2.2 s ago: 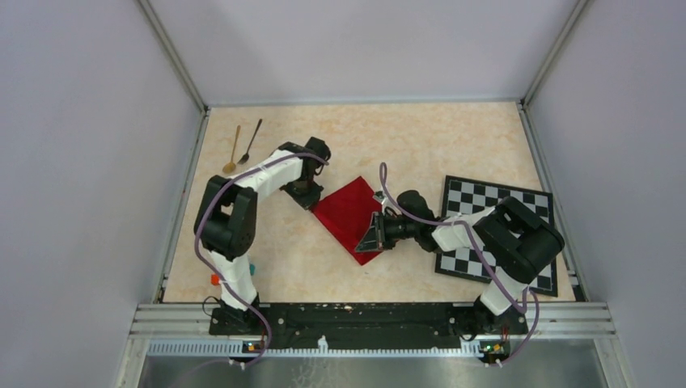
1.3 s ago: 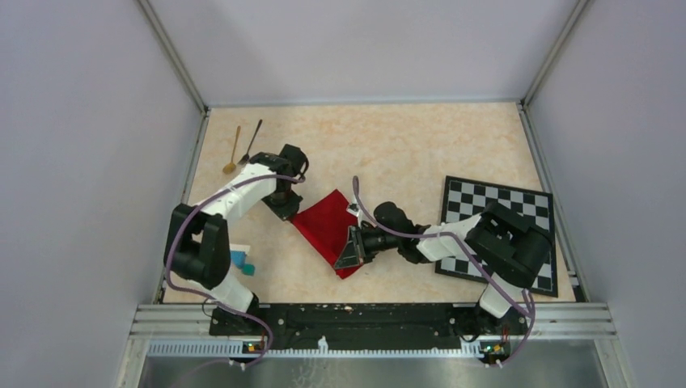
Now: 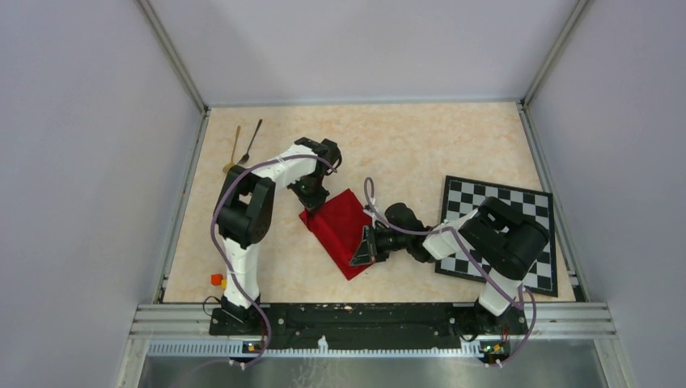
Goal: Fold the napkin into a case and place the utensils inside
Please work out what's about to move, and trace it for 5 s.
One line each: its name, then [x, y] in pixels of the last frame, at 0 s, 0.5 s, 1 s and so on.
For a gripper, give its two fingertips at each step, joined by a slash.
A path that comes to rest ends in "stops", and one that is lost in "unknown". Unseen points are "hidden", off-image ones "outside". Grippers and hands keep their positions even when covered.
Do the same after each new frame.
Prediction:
red napkin: [345, 234] [347, 229] [348, 228] [349, 229] [351, 230] [355, 231] [360, 233] [365, 233] [371, 236] stops
robot's left gripper: [311, 215]/[311, 215] [311, 212]/[311, 212] [312, 210]/[312, 210] [315, 210]/[315, 210] [314, 212]/[326, 205] [305, 204]/[330, 191] [313, 207]/[318, 204] [320, 208]/[323, 206] [319, 208]/[325, 205] [335, 213]/[337, 212] [342, 207]/[344, 205]
robot's right gripper: [351, 264]/[351, 264] [351, 256]/[362, 252] [341, 223]/[355, 217] [327, 226]/[334, 222] [331, 224]/[331, 224] [337, 225]/[337, 225] [343, 226]/[343, 226] [344, 224]/[344, 224] [354, 232]/[354, 232] [359, 230]/[359, 230] [359, 230]/[359, 230]

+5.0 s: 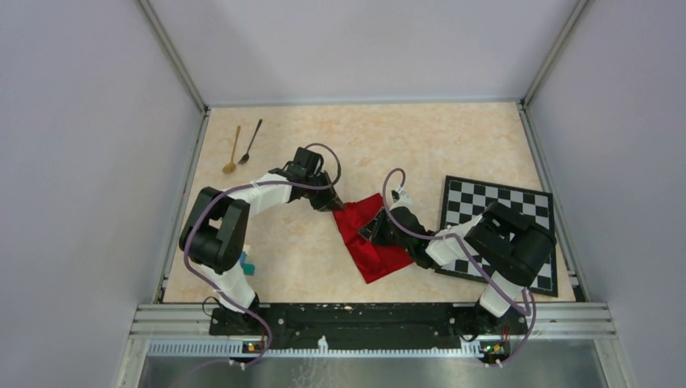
red napkin: [374, 238] [374, 238] [374, 238] [374, 238] [374, 238] [374, 238] [370, 238] [360, 241] [352, 243] stops
robot's left gripper: [342, 207]/[344, 206] [344, 209]/[345, 208] [344, 209]/[345, 208] [343, 208]/[344, 208] [343, 209]/[344, 208] [343, 207]/[348, 205] [342, 196]/[358, 190] [325, 229]/[345, 225] [362, 267]/[388, 270] [367, 275]/[389, 282] [370, 278]/[374, 280]
robot's right gripper: [359, 230]/[359, 230] [357, 230]/[357, 230] [352, 222]/[364, 219] [334, 237]/[337, 236] [354, 264]/[358, 264] [376, 267]/[384, 266] [388, 241]/[393, 242] [350, 254]/[355, 255] [423, 206]/[441, 215] [423, 217]/[438, 225] [420, 220]/[435, 228]

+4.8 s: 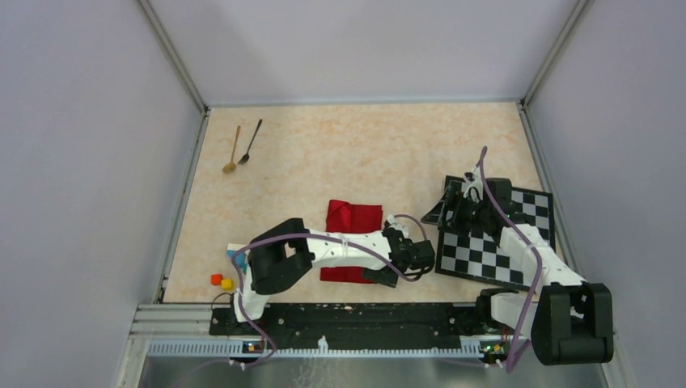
red napkin: [352, 243] [352, 243] [351, 241] [351, 241] [350, 241] [350, 240] [351, 234] [354, 224] [356, 222] [350, 224] [346, 223]
robot's left gripper: [367, 277]/[381, 281] [370, 278]/[370, 278] [369, 271]/[369, 271] [367, 273]/[367, 273] [367, 273]/[367, 273] [365, 273]/[382, 277] [345, 218]/[345, 218] [342, 210]/[342, 210] [345, 209]/[345, 209] stops
robot's right gripper: [423, 219]/[437, 226] [413, 225]/[426, 234] [387, 233]/[398, 244] [369, 232]/[377, 242] [371, 226]/[375, 230] [373, 221]/[373, 221] [372, 216]/[372, 216] [367, 201]/[367, 201] [367, 199]/[367, 199] [347, 204]/[347, 204] [342, 200]/[342, 200]

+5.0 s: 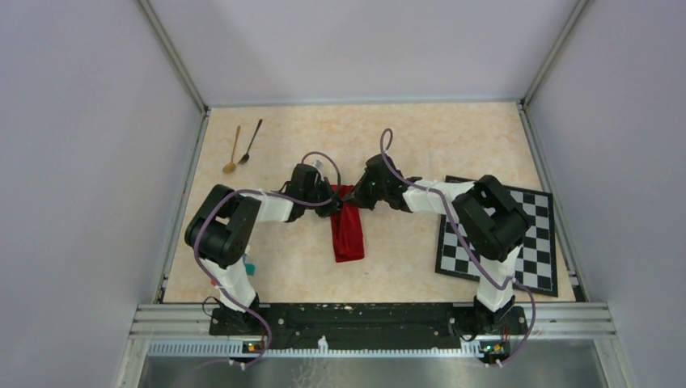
robot's left gripper: [348, 208]/[348, 208] [336, 211]/[340, 210] [325, 207]/[329, 205] [332, 209]/[332, 209] [332, 209]/[332, 209] [319, 213]/[329, 209] [329, 224]/[335, 221] [337, 224]/[337, 224] stops
robot's right gripper: [343, 200]/[343, 200] [344, 200]/[344, 200] [345, 202]/[345, 202] [339, 202]/[339, 202] [335, 205]/[335, 205] [332, 203]/[332, 203] [330, 203]/[330, 203] [328, 203]/[340, 208] [335, 190]/[347, 193] [324, 192]/[334, 194] [328, 192]/[331, 193]

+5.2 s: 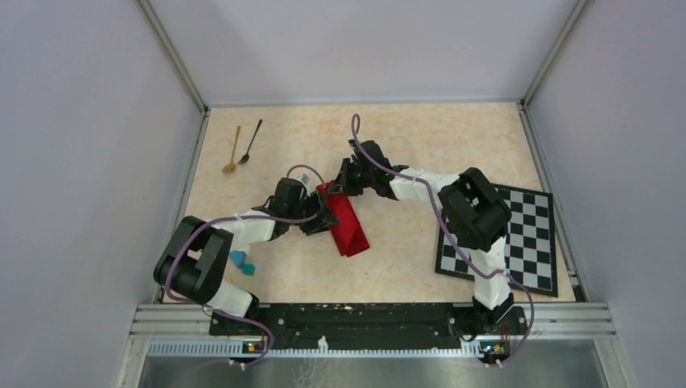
robot's left gripper: [328, 226]/[338, 220] [309, 190]/[320, 185] [320, 188]/[329, 187] [321, 190]/[324, 190] stops

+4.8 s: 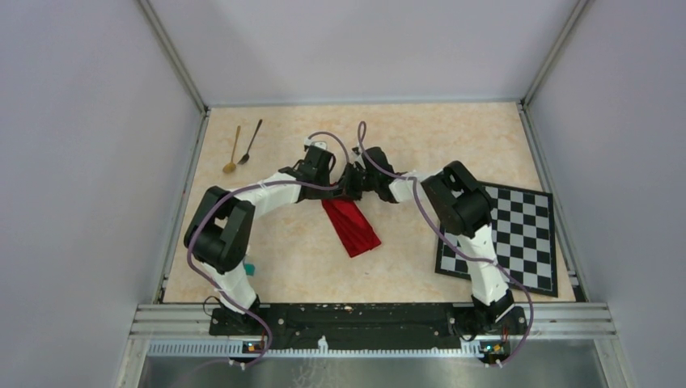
red napkin: [349, 221] [355, 215] [357, 211] [355, 210] [357, 211] stops
robot's right gripper: [327, 196]/[327, 196] [327, 189]/[327, 190] [329, 195]/[331, 196] [321, 202]/[321, 202] [321, 200]/[322, 201] [330, 190]/[336, 189] [335, 202]/[341, 198] [334, 199]/[338, 197] [325, 204]/[325, 204] [331, 202]/[334, 202] [346, 200]/[351, 193]

